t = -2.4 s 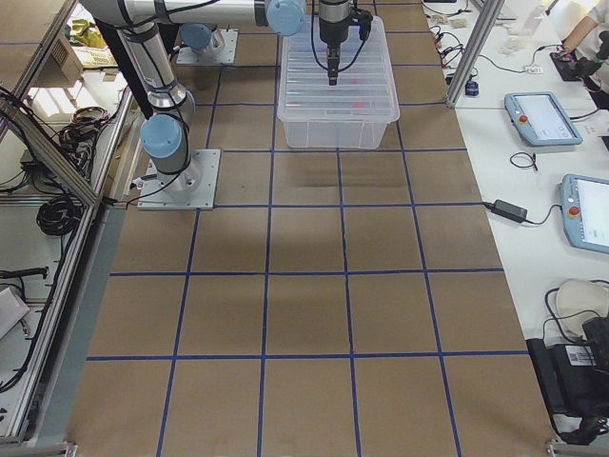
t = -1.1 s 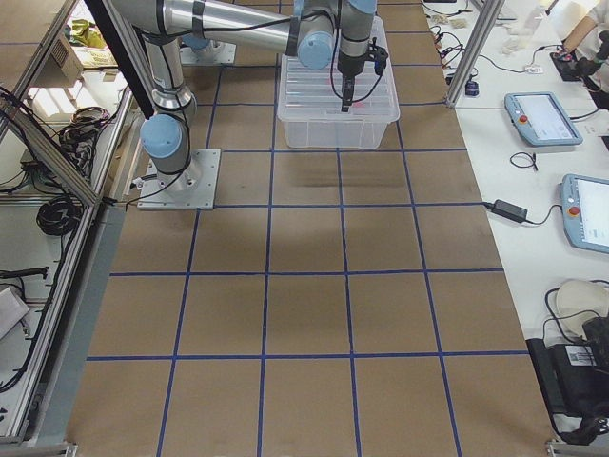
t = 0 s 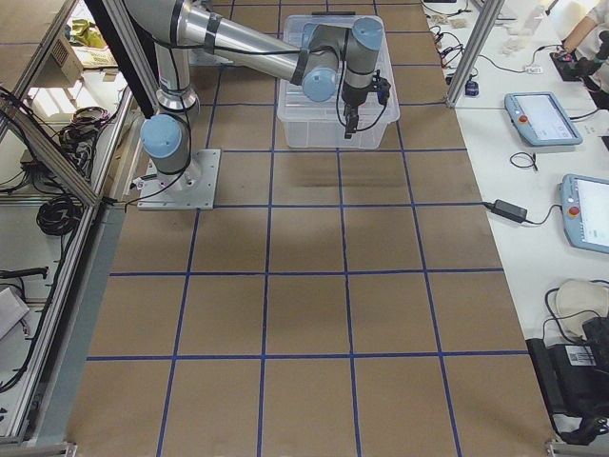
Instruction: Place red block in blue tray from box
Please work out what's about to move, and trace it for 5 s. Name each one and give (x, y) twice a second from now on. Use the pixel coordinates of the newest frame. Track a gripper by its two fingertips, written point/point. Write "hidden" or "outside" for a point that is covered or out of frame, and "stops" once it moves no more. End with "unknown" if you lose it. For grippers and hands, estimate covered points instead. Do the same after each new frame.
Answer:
clear plastic box lid: (337, 68) (337, 78) (337, 89) (338, 99) (337, 110) (336, 113) stops
robot's left gripper: outside outside outside outside outside outside outside/(330, 1) (327, 5)/(327, 18) (331, 19)/(331, 31) (330, 35)/(329, 47) (328, 45)/(327, 57)
robot's right gripper: (346, 118)/(348, 137) (348, 129)/(349, 149) (349, 143)/(350, 164) (348, 158)/(348, 181) (345, 171)/(345, 195) (344, 173)/(344, 197) (343, 176)/(342, 200) (348, 168)/(347, 192) (335, 131)/(334, 156) (333, 97)/(332, 120) (332, 64)/(330, 84)

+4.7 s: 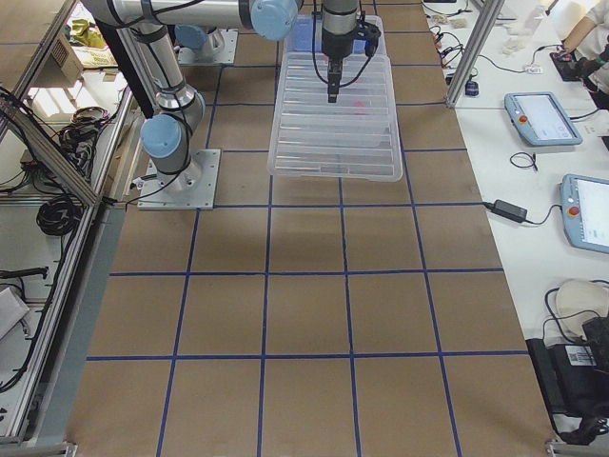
robot's left gripper: (329, 40)/(328, 52) (327, 48)/(326, 59) (327, 54)/(327, 64) (327, 57)/(326, 68) (327, 62)/(326, 69) (331, 60)/(331, 64) (337, 43)/(337, 46) (341, 6)/(342, 9) outside outside (326, 8)/(327, 10)
robot's right gripper: (334, 79)/(332, 99) (331, 62)/(329, 81) stops

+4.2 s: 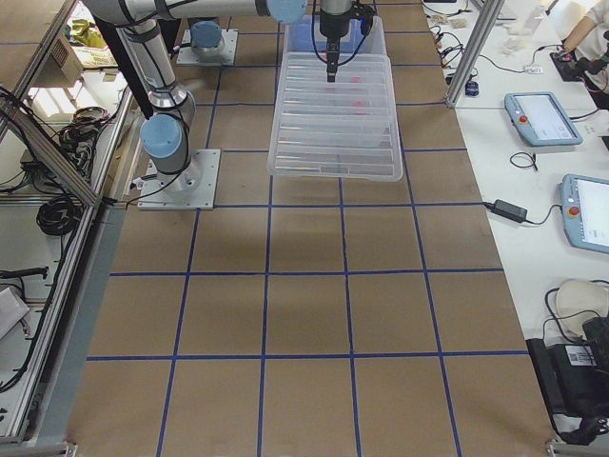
robot's left gripper: outside outside (326, 13)/(326, 15) (325, 23)/(326, 25) (325, 27)/(325, 29) (325, 24)/(326, 29) (329, 8)/(331, 16) outside outside outside outside
robot's right gripper: (333, 62)/(331, 81) (332, 62)/(331, 81) (332, 62)/(331, 81) (332, 62)/(331, 81) (333, 64)/(332, 83) (340, 79)/(338, 100) (341, 117)/(341, 141) (340, 165)/(341, 192) (338, 188)/(340, 215) (337, 185)/(338, 212) (340, 175)/(343, 201)

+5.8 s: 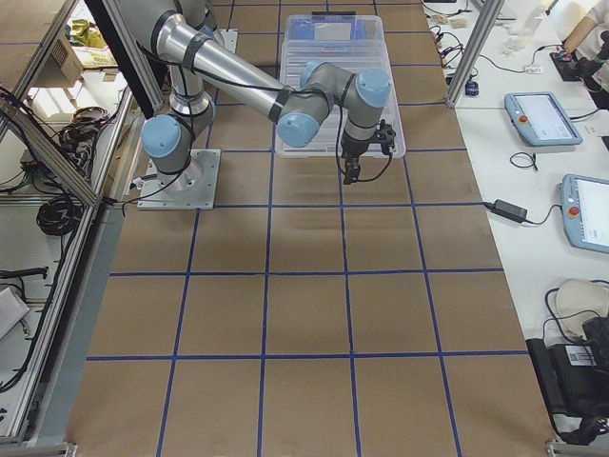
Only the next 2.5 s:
clear plastic box lid: (338, 96) (338, 85) (337, 73) (337, 68) stops
robot's right gripper: (345, 159)/(347, 183) (347, 144)/(347, 167) (348, 127)/(347, 148) (348, 121)/(347, 142) (355, 119)/(355, 139) (353, 90)/(352, 111)

